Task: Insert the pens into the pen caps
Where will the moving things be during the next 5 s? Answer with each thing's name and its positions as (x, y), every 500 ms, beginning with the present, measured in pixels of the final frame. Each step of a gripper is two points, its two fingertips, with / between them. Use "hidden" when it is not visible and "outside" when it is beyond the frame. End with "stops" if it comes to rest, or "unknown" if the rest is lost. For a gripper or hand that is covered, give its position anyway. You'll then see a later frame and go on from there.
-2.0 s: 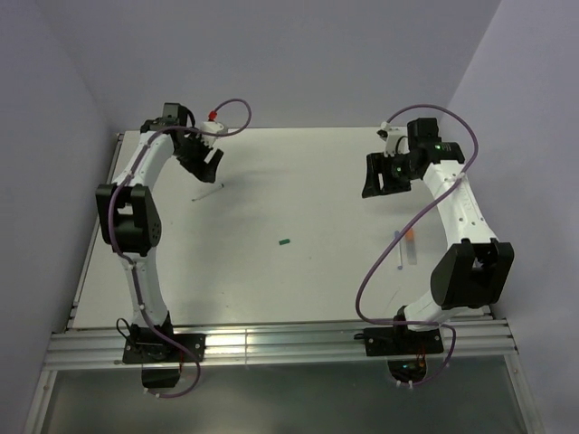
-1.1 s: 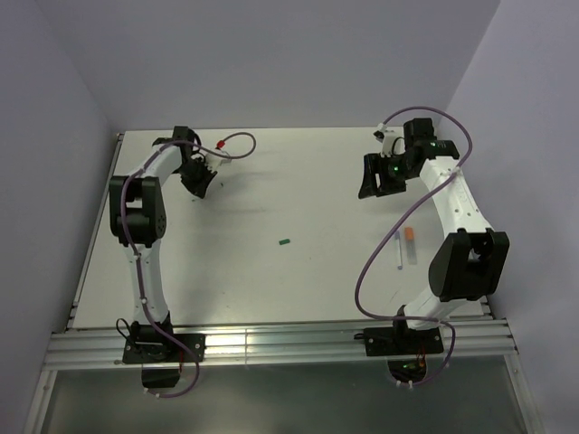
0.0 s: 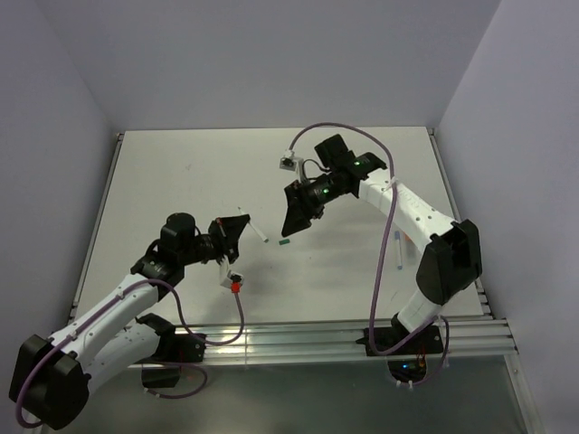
white pen with green tip: (253, 225) (265, 227) (272, 220) (302, 195) (354, 180) (359, 181) (358, 183) (357, 184) (346, 184) (294, 224) (272, 243)
green pen cap: (284, 241) (284, 241) (284, 241) (284, 241) (284, 241) (284, 241) hidden hidden hidden (233, 216) (238, 221)
robot's left gripper: (247, 218)/(247, 219) (260, 220)/(259, 220) (263, 217)/(261, 220) (260, 189)/(254, 211) (282, 228)/(284, 239) (282, 232)/(286, 242) (279, 237)/(283, 247) (285, 241)/(286, 244) (269, 235)/(269, 238) (229, 207)/(229, 210) (234, 215)/(234, 216)
robot's right gripper: (282, 234)/(290, 226) (268, 243)/(275, 239) (269, 240)/(269, 240) (300, 207)/(301, 207) (350, 191)/(351, 191) (355, 194)/(357, 194) (354, 196)/(356, 196) (353, 197)/(354, 197) (352, 193)/(354, 193) (292, 235)/(292, 234) (277, 257)/(278, 255)

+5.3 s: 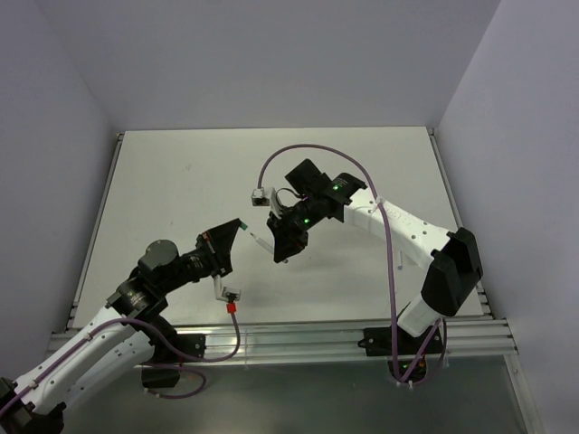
white pen with green tip: (269, 248) (268, 247) (270, 249) (270, 250) (270, 250) (269, 249) (269, 249) (268, 250) (268, 250) (263, 244) (256, 233)
robot's left gripper: (239, 220)/(238, 222) (242, 229)/(241, 230) (242, 230)/(241, 231) (240, 226)/(239, 227) (242, 226)/(241, 228) (243, 226)/(242, 227) (244, 228)/(243, 230) (242, 228)/(241, 230) (244, 231)/(243, 232) (244, 226)/(243, 228) (246, 220)/(240, 225)
robot's right gripper: (275, 260)/(276, 258) (275, 259)/(275, 257) (276, 260)/(276, 258) (278, 262)/(278, 260) (278, 262)/(278, 260) (276, 262)/(276, 261) (276, 262)/(276, 260) (276, 263)/(277, 261) (275, 262)/(276, 260) (269, 257)/(270, 255) (263, 245)/(263, 243)

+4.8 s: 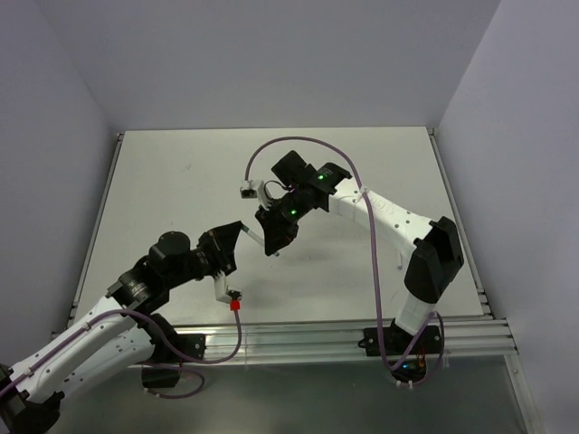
white pen with green tip: (260, 241) (264, 218) (284, 190) (288, 185) (270, 196) (252, 202) (249, 204) (249, 204) (249, 204) (255, 209) (260, 213)
green pen cap: (243, 228) (249, 202) (274, 170) (280, 165) (261, 175) (243, 182) (239, 184) (239, 184) (239, 184) (245, 189) (251, 193)
robot's left gripper: (241, 224)/(240, 226) (248, 212)/(242, 221) (235, 226)/(233, 239) (213, 163)/(222, 169) (224, 152)/(226, 156) (234, 157)/(234, 164) (238, 160)/(238, 163) (246, 172)/(246, 173) (247, 174)/(247, 175) (255, 180)/(256, 182) (261, 185)/(261, 186)
robot's right gripper: (266, 252)/(267, 250) (259, 238)/(260, 236) (286, 190)/(287, 189) (292, 198)/(293, 197) (268, 208)/(268, 207) (249, 220)/(249, 219) (248, 220)/(249, 219) (248, 220)/(249, 218) (249, 219)/(250, 218) (255, 224)/(256, 223) (262, 226)/(262, 225)

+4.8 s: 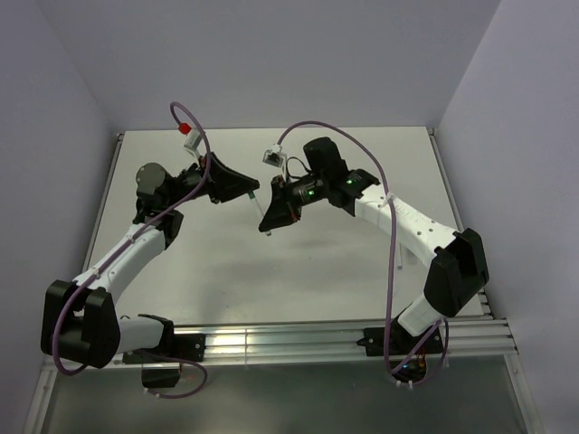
white pen with green tip: (259, 212) (263, 213) (264, 215) (265, 217) (266, 215) (267, 214) (268, 216) (263, 208) (261, 195) (300, 183) (361, 219)
green pen cap: (250, 193) (252, 194) (253, 196) (252, 200) (252, 200) (255, 198) (257, 198) (250, 190) (250, 175) (293, 163) (357, 201)
robot's left gripper: (259, 184)/(259, 185) (261, 187)/(261, 188) (261, 186)/(261, 187) (260, 192)/(260, 193) (260, 193)/(260, 195) (261, 193)/(262, 194) (268, 194)/(269, 196) (259, 189)/(260, 190) (260, 195)/(260, 198) (245, 207)/(247, 215) (233, 197)/(244, 209)
robot's right gripper: (259, 226)/(259, 225) (265, 227)/(266, 225) (264, 225)/(264, 224) (266, 228)/(266, 227) (266, 225)/(267, 224) (266, 224)/(267, 222) (265, 222)/(266, 221) (261, 216)/(262, 214) (258, 202)/(259, 201) (289, 169)/(290, 167) (361, 222)/(364, 221)

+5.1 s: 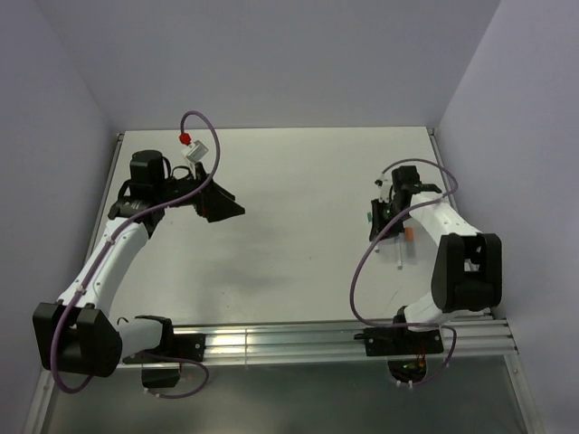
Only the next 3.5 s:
white pen with green tip: (374, 233) (385, 245) (390, 250) stops
green pen cap: (370, 217) hidden hidden hidden hidden (386, 234) stops
robot's left gripper: (234, 198)/(244, 209) (234, 198)/(244, 207) (235, 197)/(244, 206) (234, 196)/(243, 205) (233, 197)/(242, 205) (228, 197)/(241, 204) (207, 180)/(225, 182) (198, 199)/(220, 204)
robot's right gripper: (371, 239)/(374, 239) (388, 253)/(391, 253) (389, 256)/(392, 257) (386, 256)/(393, 257) (386, 255)/(393, 256) (380, 208)/(398, 208) (336, 203)/(361, 193) (319, 218)/(341, 207)

